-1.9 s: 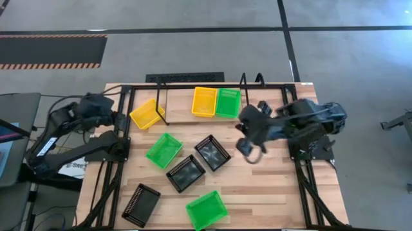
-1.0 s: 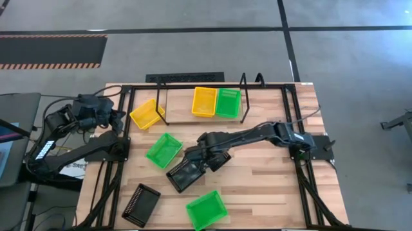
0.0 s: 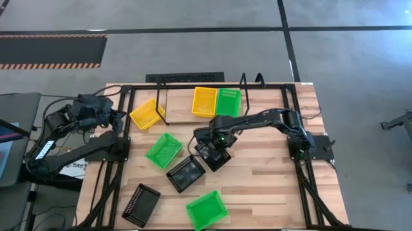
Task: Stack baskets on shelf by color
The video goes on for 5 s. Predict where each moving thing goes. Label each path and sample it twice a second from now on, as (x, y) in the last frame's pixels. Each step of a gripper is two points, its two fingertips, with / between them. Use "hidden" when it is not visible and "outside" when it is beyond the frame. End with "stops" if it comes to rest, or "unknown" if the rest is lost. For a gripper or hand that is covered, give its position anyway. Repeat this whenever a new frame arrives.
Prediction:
black basket: (212, 153) (212, 153) (213, 155) (188, 124) (168, 94) (167, 90) (173, 95) (176, 99) (177, 101) stops
robot's right gripper: (225, 150)/(230, 144) (219, 148)/(225, 142) (222, 151)/(223, 150) (196, 126)/(196, 126) (174, 86)/(174, 86) (175, 102)/(175, 102) (182, 99)/(182, 99) (187, 98)/(187, 98) (186, 100)/(186, 100) (186, 101)/(186, 101) (185, 105)/(185, 105)

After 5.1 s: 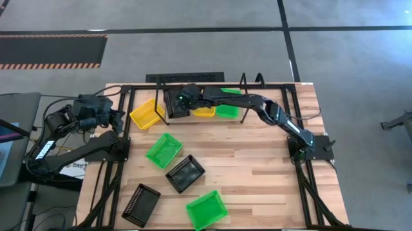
green basket: (207, 210) (207, 210) (207, 210) (207, 210) (207, 210) (207, 210) (207, 210) (208, 210) (210, 209) (213, 207) (209, 167)
robot's right gripper: (186, 104)/(186, 104) (186, 103)/(187, 103) (183, 103)/(187, 102) (174, 109)/(177, 108) (203, 136)/(205, 135) (219, 170)/(221, 168) (220, 202)/(221, 199) (219, 206)/(225, 198) (218, 204)/(224, 196) (220, 198)/(220, 197) (215, 156)/(216, 155)

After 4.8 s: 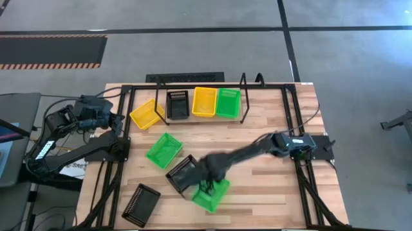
green basket: (210, 192) (209, 126) (219, 95) (231, 94) (230, 98) (230, 99) (231, 100) stops
robot's right gripper: (219, 176)/(220, 176) (222, 109)/(222, 108) (223, 81)/(223, 81) (233, 83)/(233, 83) (231, 88)/(231, 88) (231, 89)/(231, 88) (231, 89)/(231, 88) (235, 90)/(235, 90) stops

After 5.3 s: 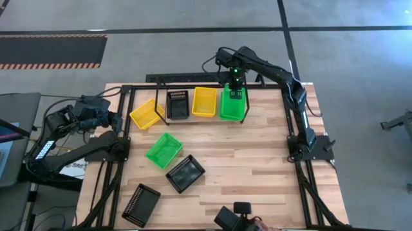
robot's left gripper: (121, 115)/(121, 115) (121, 115)/(121, 115) (121, 115)/(121, 115) (121, 115)/(121, 115) (121, 115)/(121, 115) (128, 129)/(128, 129) (142, 123)/(142, 123) (156, 124)/(156, 124) (149, 132)/(149, 132) (154, 139)/(154, 140) (154, 141)/(159, 144)
robot's right gripper: (233, 92)/(233, 91) (232, 92)/(232, 90) (233, 89)/(233, 87) (221, 87)/(222, 84) (214, 95)/(215, 92) (208, 87)/(209, 85) (214, 83)/(215, 81) (218, 76)/(219, 73) (249, 66)/(250, 65) (266, 75)/(266, 74) (261, 82)/(261, 80)

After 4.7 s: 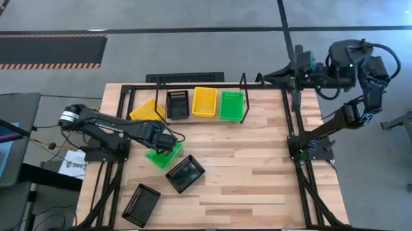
green basket: (164, 151) (164, 151) (164, 151) (163, 150) (163, 150) (163, 150) (163, 150) (164, 151) (165, 151) (171, 147) (180, 140)
robot's left gripper: (155, 141)/(156, 142) (152, 142)/(158, 145) (154, 146)/(160, 148) (156, 146)/(163, 149) (157, 143)/(163, 147) (153, 137)/(158, 141) (151, 140)/(157, 144) (157, 143)/(162, 147) (158, 143)/(163, 146) (157, 146)/(162, 149) (165, 147)/(165, 147)
robot's right gripper: (264, 78)/(264, 76) (259, 84)/(260, 82) (259, 86)/(260, 83) (259, 86)/(259, 83) (259, 86)/(259, 83) (255, 88)/(255, 86) (252, 89)/(252, 87) (252, 89)/(252, 87) (252, 89)/(252, 87) (251, 88)/(251, 86) (249, 86)/(250, 84)

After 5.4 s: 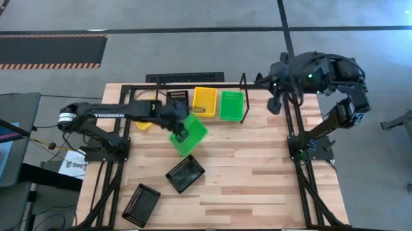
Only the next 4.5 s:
green basket: (188, 134) (188, 121) (177, 131) (168, 149) (168, 154) (168, 153) stops
robot's left gripper: (185, 129)/(185, 129) (191, 106)/(191, 106) (167, 126)/(167, 126) (158, 149)/(158, 149) (159, 151)/(159, 151) (159, 149)/(161, 150) (162, 136)/(168, 140) (141, 113)/(148, 118) (133, 110)/(140, 114) (130, 106)/(138, 107)
robot's right gripper: (255, 83)/(255, 83) (264, 72)/(265, 72) (265, 72)/(265, 72) (264, 73)/(264, 72) (255, 79)/(256, 78) (258, 77)/(258, 77) stops

